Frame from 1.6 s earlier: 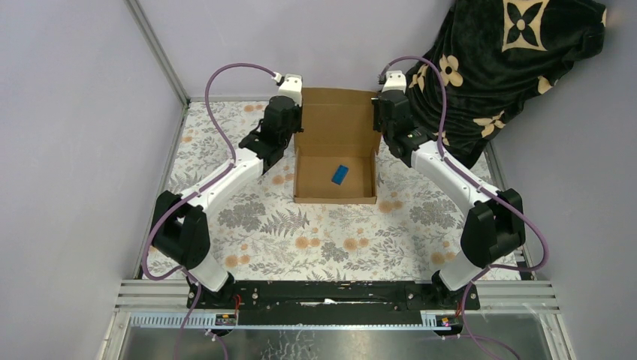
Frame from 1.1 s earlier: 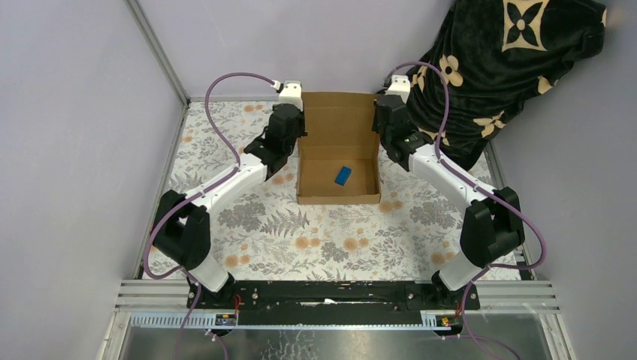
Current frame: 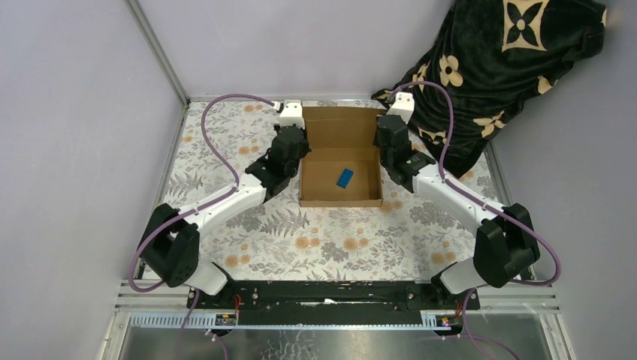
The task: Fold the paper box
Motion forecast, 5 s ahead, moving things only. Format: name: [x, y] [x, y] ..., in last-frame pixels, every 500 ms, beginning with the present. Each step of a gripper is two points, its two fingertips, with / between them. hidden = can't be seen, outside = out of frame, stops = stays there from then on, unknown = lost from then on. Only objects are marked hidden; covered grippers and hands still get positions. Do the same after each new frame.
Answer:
brown cardboard box: [341, 157] [341, 157] [341, 160] [344, 168] [351, 169] [357, 170] stops
small blue block: [344, 178] [342, 166] [340, 159] hidden hidden hidden hidden hidden hidden hidden hidden
robot's left gripper: [302, 130]/[302, 130] [303, 141]/[303, 141] [302, 159]/[302, 159] [306, 179]/[306, 179] [311, 183]/[311, 183] [312, 185]/[312, 185] [315, 182]/[315, 182] [314, 184]/[314, 184] [311, 187]/[317, 188] [308, 198]/[320, 200] [300, 190]/[314, 191]
robot's right gripper: [384, 126]/[384, 126] [383, 136]/[383, 136] [380, 158]/[380, 158] [380, 179]/[383, 179] [362, 188]/[388, 181] [364, 186]/[389, 182] [368, 216]/[393, 213] [375, 188]/[401, 186] [361, 176]/[384, 175] [357, 179]/[379, 179] [357, 182]/[379, 182]

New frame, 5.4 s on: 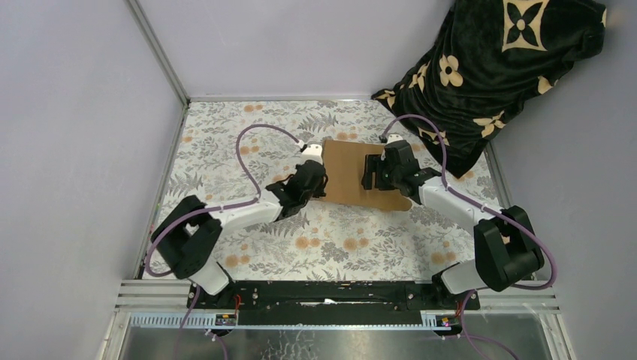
brown cardboard box: [360, 175] [360, 175] [360, 175] [359, 174] [358, 174] [358, 174] [358, 174] [356, 174] [353, 173] [350, 170] [347, 170]
robot's left gripper: [320, 181]/[323, 181] [328, 176]/[329, 176] [325, 176]/[326, 176] [305, 170]/[311, 170] [304, 180]/[314, 180] [309, 176]/[319, 176] [308, 182]/[318, 183] [310, 181]/[324, 183] [312, 181]/[325, 183] [309, 177]/[323, 179] [304, 182]/[318, 184]
robot's right gripper: [363, 181]/[383, 180] [372, 182]/[385, 181] [374, 182]/[389, 181] [396, 181]/[415, 188] [389, 181]/[407, 189] [385, 178]/[402, 185] [382, 179]/[398, 186] [380, 181]/[395, 188] [378, 179]/[392, 185] [376, 178]/[389, 185] [376, 169]/[388, 176]

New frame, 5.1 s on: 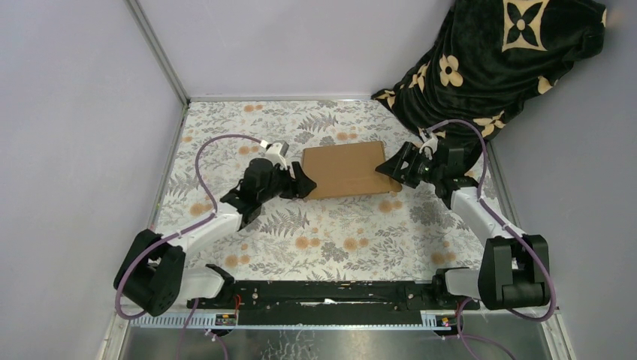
brown cardboard box: [346, 170] [345, 177] [341, 188] [337, 188] [335, 187] [337, 186] [337, 188] [337, 188] [334, 184] stops
robot's left gripper: [303, 183]/[318, 184] [302, 181]/[317, 180] [298, 183]/[315, 181] [294, 187]/[311, 180] [294, 177]/[310, 168] [292, 176]/[307, 165] [292, 188]/[306, 174] [295, 181]/[308, 166] [291, 173]/[303, 158] [286, 172]/[298, 157] [283, 169]/[294, 153]
robot's right gripper: [376, 168]/[388, 175] [379, 173]/[390, 182] [378, 178]/[389, 188] [375, 177]/[384, 191] [374, 173]/[382, 189] [374, 171]/[381, 188] [377, 163]/[384, 181] [378, 159]/[384, 177] [374, 156]/[380, 175] [369, 160]/[378, 177] [375, 150]/[384, 168]

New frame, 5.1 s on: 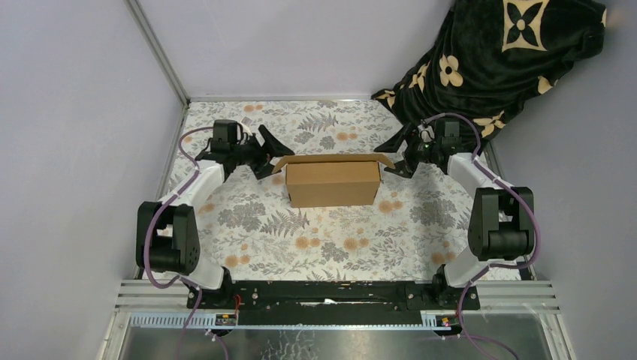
robot's left gripper: [281, 167]/[293, 151] [265, 149]/[277, 135] [245, 131]/[262, 125] [249, 119]/[271, 119] [284, 125]/[306, 135] [286, 147]/[312, 161] [285, 146]/[303, 154] [290, 151]/[292, 152] [283, 150]/[297, 156] [275, 150]/[292, 157] [273, 156]/[286, 162]
robot's right gripper: [376, 150]/[385, 167] [394, 140]/[407, 153] [409, 136]/[425, 138] [404, 109]/[428, 112] [390, 128]/[415, 125] [381, 169]/[400, 163] [382, 159]/[396, 154] [382, 154]/[393, 150] [383, 154]/[390, 151] stops

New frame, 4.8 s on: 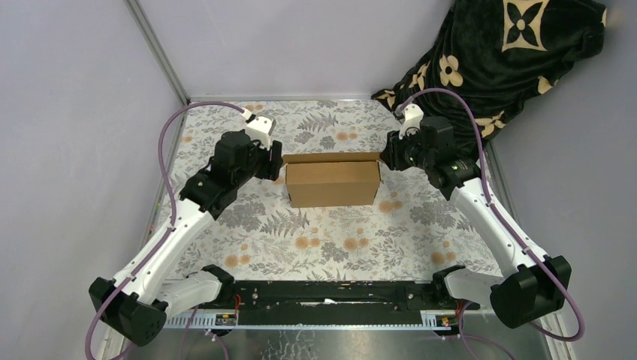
robot's left gripper: [267, 154]/[284, 160] [276, 158]/[287, 163] [279, 160]/[285, 162] [282, 158]/[284, 159] [283, 159]/[284, 159] [286, 154]/[286, 154] [285, 154]/[285, 154] [282, 156]/[283, 156] stops

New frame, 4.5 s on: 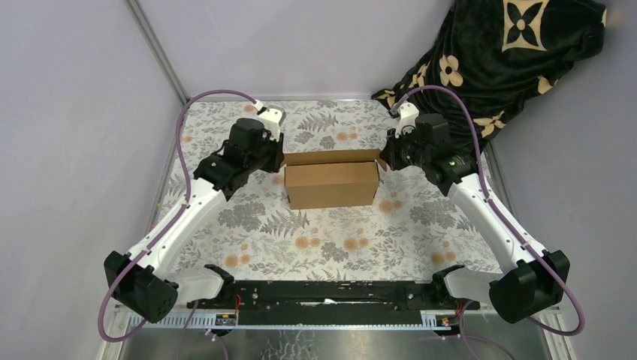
brown cardboard box: [331, 178] [331, 177] [331, 177] [333, 176] [337, 177] [340, 178] [340, 178] [342, 178] [346, 179] stops
robot's left gripper: [278, 154]/[283, 156] [277, 156]/[280, 157] [283, 158]/[283, 158] [288, 154]/[288, 154] [290, 156]/[290, 156] [293, 158]/[293, 158] [294, 159]/[294, 159] [295, 160]/[295, 160] [298, 162]/[298, 162] [301, 168]/[301, 168] [308, 179]/[308, 179]
robot's right gripper: [381, 154]/[381, 154] [381, 153]/[381, 153] [380, 153]/[380, 153] [380, 148]/[380, 148] [379, 151]/[381, 151] [372, 153]/[388, 150] [381, 150]/[405, 148] [378, 173]/[394, 171] [359, 211]/[373, 207] [355, 201]/[370, 199] [352, 196]/[368, 195]

